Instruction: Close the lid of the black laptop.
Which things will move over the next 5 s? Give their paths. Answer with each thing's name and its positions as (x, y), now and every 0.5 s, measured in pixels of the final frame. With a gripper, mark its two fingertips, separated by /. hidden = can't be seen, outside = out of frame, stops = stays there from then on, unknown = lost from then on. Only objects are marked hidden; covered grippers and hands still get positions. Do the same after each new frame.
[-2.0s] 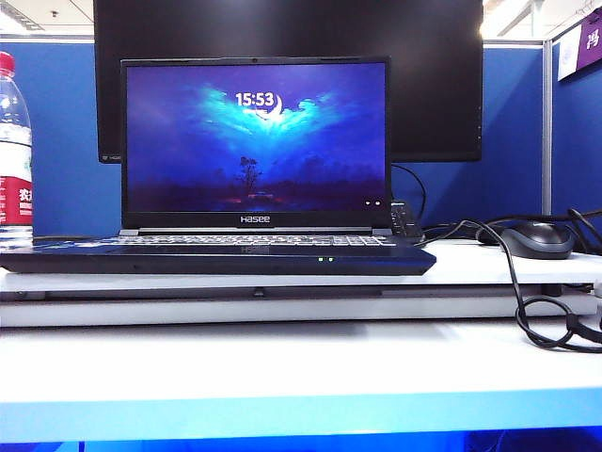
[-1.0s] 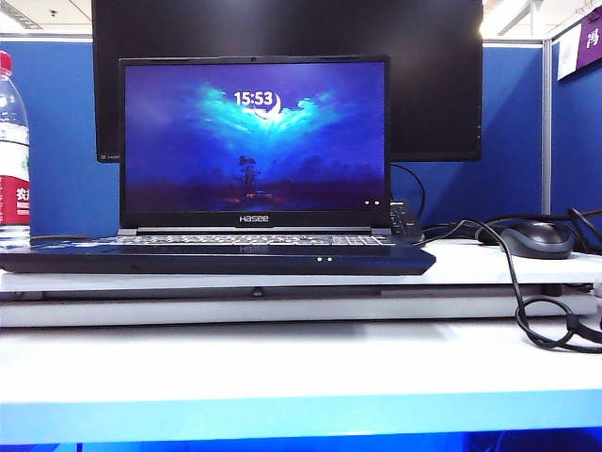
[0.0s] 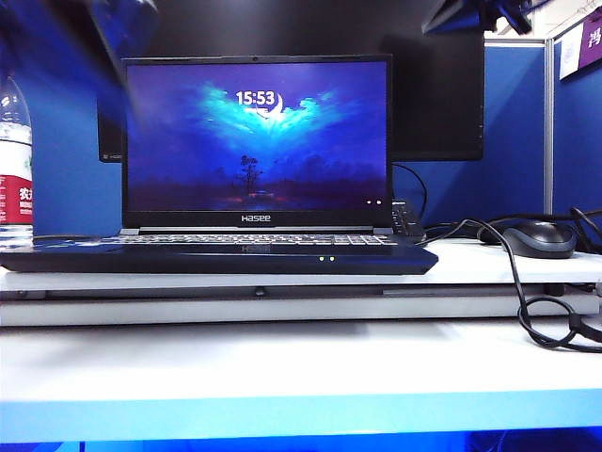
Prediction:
robot's left gripper: (134, 104)/(134, 104) (188, 260)/(188, 260) (196, 250)/(196, 250) (218, 258)/(218, 258) (214, 264)/(214, 264) (224, 255)/(224, 255) (269, 180)/(269, 180) (196, 235)/(196, 235) (194, 267)/(194, 267) stops
robot's right gripper: (425, 29)/(425, 29) (417, 95)/(417, 95) (394, 102)/(394, 102) (377, 98)/(377, 98) (374, 96)/(374, 96) (373, 96)/(373, 96) (373, 96)/(373, 96) (373, 95)/(373, 96) (366, 93)/(366, 93) (361, 93)/(361, 93) (337, 91)/(337, 91)

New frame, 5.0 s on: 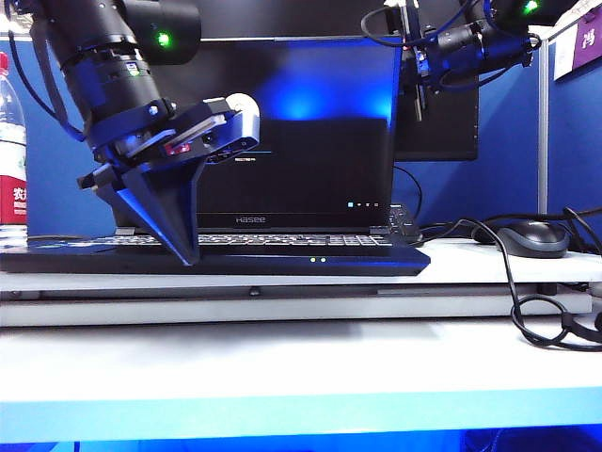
black laptop: (236, 164) (232, 165) (229, 174) (228, 176) (228, 176) (228, 176) (228, 177) (226, 186) (224, 200) (218, 253) (218, 253)
robot's left gripper: (196, 266)/(196, 266) (200, 265)/(200, 265) (203, 264)/(203, 264) (283, 115)/(283, 115) outside outside (177, 124)/(177, 124) (172, 147)/(172, 147) (170, 167)/(170, 167) (153, 224)/(153, 224) (172, 149)/(172, 149)
robot's right gripper: (338, 90)/(338, 90) (338, 105)/(338, 105) (354, 120)/(354, 120) (352, 114)/(352, 114) (352, 114)/(352, 114) (352, 113)/(352, 113) (354, 108)/(354, 108) (360, 115)/(360, 115) (348, 128)/(348, 128) (362, 179)/(362, 179) (356, 146)/(356, 146)

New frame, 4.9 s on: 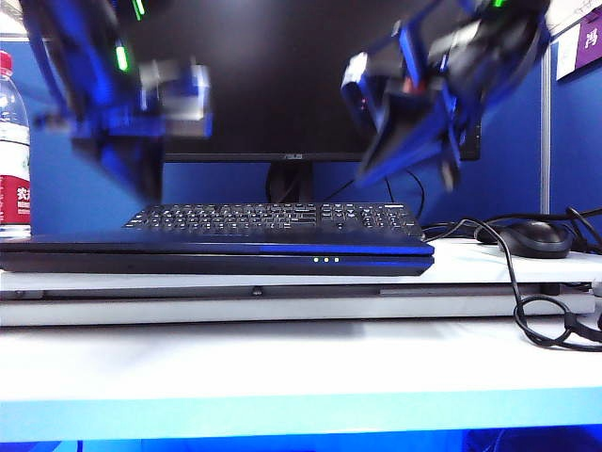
robot's left gripper: (164, 200)/(164, 200) outside outside outside outside outside outside outside outside outside outside
robot's right gripper: (357, 177)/(357, 177) outside outside outside stops

